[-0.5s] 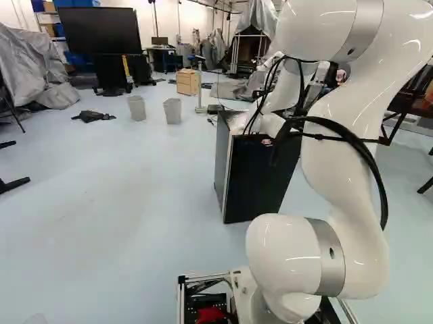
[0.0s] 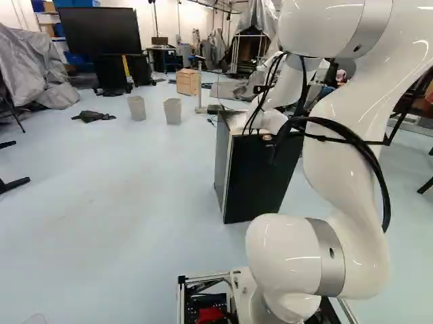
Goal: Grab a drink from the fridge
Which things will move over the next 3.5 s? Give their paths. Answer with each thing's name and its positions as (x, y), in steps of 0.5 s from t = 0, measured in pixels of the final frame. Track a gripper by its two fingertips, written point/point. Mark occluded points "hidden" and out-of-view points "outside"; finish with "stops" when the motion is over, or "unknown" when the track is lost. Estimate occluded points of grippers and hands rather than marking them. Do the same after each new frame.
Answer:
robot's right gripper: (256, 107)/(265, 108) (254, 108)/(263, 108) (250, 110)/(260, 110) (244, 115)/(254, 116) (238, 126)/(248, 126) (234, 136)/(245, 136) (232, 143)/(243, 142) (232, 144)/(243, 144)

